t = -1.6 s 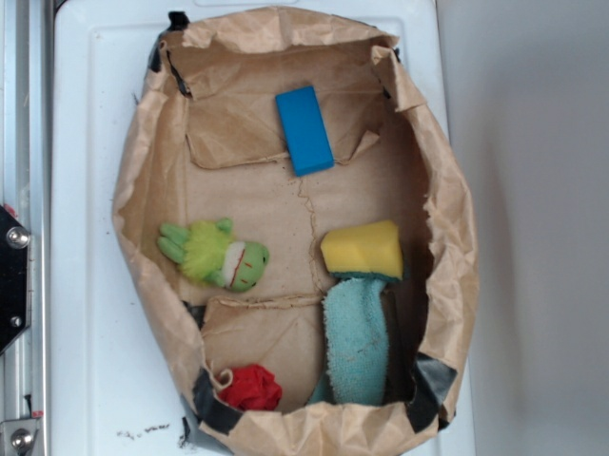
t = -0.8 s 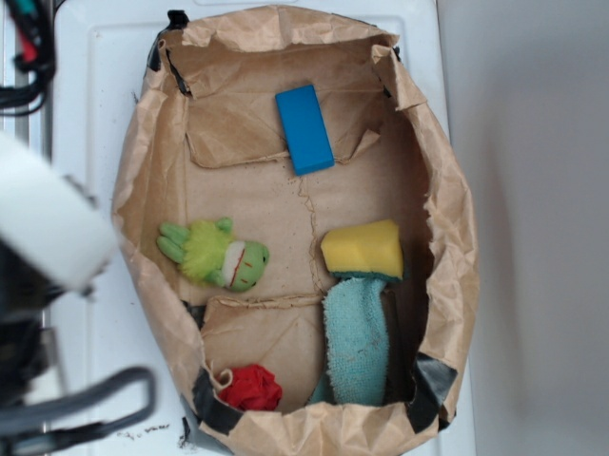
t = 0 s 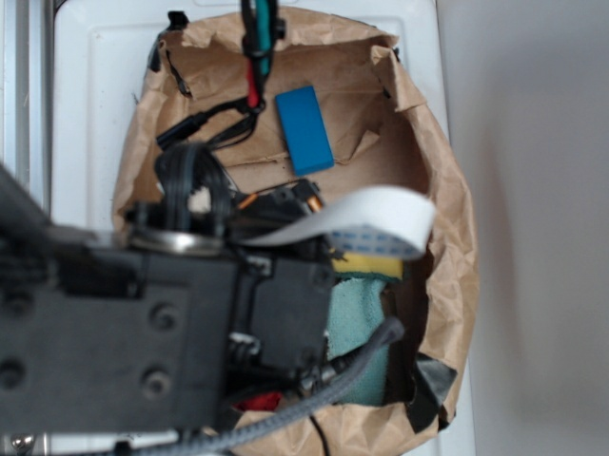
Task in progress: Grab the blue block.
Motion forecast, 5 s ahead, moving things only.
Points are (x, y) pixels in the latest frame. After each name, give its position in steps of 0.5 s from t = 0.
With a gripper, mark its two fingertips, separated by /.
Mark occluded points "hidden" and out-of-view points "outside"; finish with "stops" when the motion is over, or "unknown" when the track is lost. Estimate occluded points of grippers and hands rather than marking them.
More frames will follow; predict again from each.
teal cloth: (355, 342) (355, 342) (355, 342) (355, 342) (355, 342) (355, 342) (355, 342) (355, 342) (356, 340) (358, 334) (360, 328)
black robot gripper: (238, 252)/(290, 328) (256, 218)/(312, 294) (274, 184)/(334, 260) (288, 160)/(348, 232) (300, 141)/(356, 207) (295, 139)/(353, 204) (289, 157)/(350, 223) (295, 182)/(357, 247) (302, 175)/(362, 241) (320, 156)/(376, 226) (338, 138)/(390, 211)

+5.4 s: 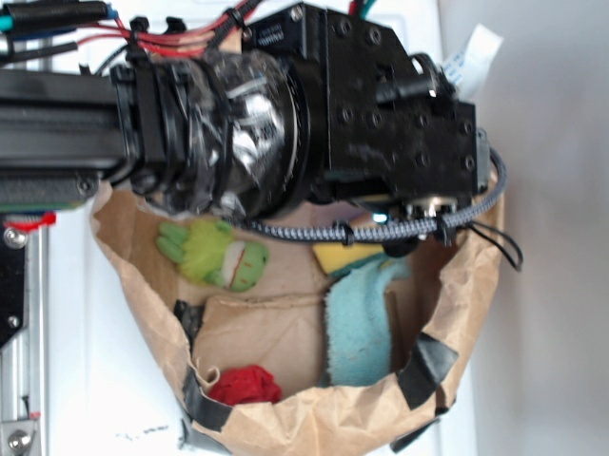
black robot gripper: (328, 133)/(383, 209) (297, 103)/(351, 182) (295, 95)/(347, 166) (295, 95)/(344, 162) (295, 97)/(344, 163) (295, 99)/(347, 165) (295, 109)/(357, 171) (289, 117)/(354, 175) (284, 122)/(350, 176) (286, 127)/(341, 170) (290, 133)/(336, 166)

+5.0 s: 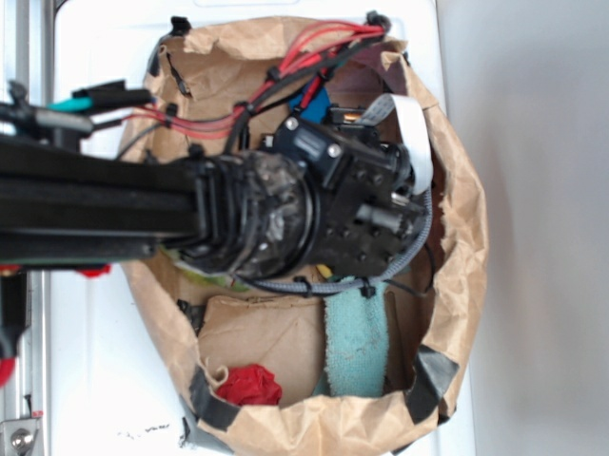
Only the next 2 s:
blue block: (310, 128) (317, 130) hidden hidden (279, 199)
yellow and green sponge: (351, 247) hidden (333, 279) (342, 257) (356, 241)
black robot gripper: (290, 133)/(336, 166) (295, 139)/(335, 166) (271, 188)/(310, 217) (259, 181)/(303, 214) (263, 181)/(310, 217)

